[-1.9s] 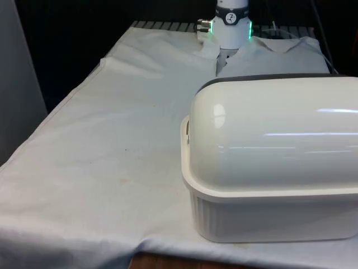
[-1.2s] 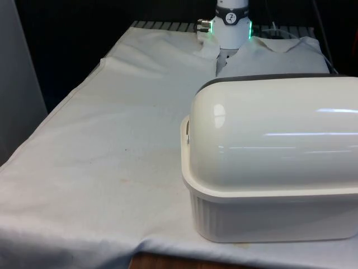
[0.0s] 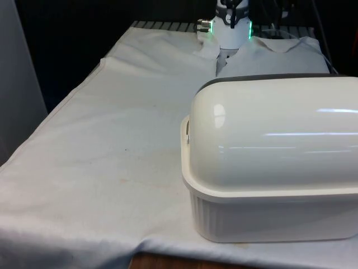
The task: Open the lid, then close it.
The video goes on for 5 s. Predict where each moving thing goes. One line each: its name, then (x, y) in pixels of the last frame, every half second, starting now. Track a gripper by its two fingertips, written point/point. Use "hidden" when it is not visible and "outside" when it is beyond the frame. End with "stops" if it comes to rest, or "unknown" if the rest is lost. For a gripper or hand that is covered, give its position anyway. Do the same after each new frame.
black two-finger gripper: (232, 27)/(277, 29) (232, 50)/(274, 52) (234, 73)/(276, 74) (238, 87)/(280, 88) (239, 94)/(282, 95) (253, 101)/(268, 101) (259, 103)/(265, 103) (262, 103)/(267, 103) (265, 102)/(270, 102) (268, 93)/(272, 93) (271, 81)/(275, 81)

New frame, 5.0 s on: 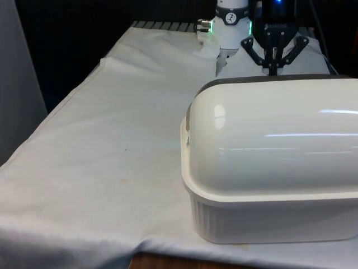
gray translucent lid with copper handle: (276, 94) (278, 95) (281, 98) (283, 102) stops
black two-finger gripper: (271, 81)/(275, 81) (273, 74)/(278, 74) (276, 71)/(281, 71) (281, 69)/(286, 69) (285, 50)/(291, 50) (290, 21)/(296, 21) (291, 6)/(299, 6) outside outside (275, 2)/(344, 3) (274, 25)/(342, 27)

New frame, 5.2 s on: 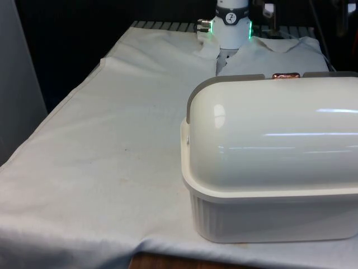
gray translucent lid with copper handle: (284, 104) (284, 104) (284, 104) (284, 104) (284, 104) (284, 104) (284, 104) (284, 103) (283, 102) (281, 99) (279, 96)
black two-finger gripper: (274, 35)/(341, 36) (283, 62)/(324, 62) (300, 68)/(306, 68) (299, 77)/(305, 77) (299, 78)/(305, 78) (298, 77)/(304, 77) (298, 76)/(304, 76) (297, 79)/(303, 79) (296, 80)/(302, 80) (293, 79)/(298, 79) (289, 78)/(294, 78)

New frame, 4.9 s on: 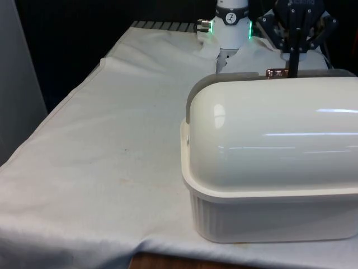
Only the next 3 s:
gray translucent lid with copper handle: (280, 96) (276, 95) (272, 93) stops
black two-finger gripper: (289, 78)/(295, 78) (287, 77)/(293, 77) (285, 76)/(290, 76) (284, 68)/(290, 68) (281, 62)/(286, 62) (272, 59)/(277, 59) (260, 56)/(283, 56)

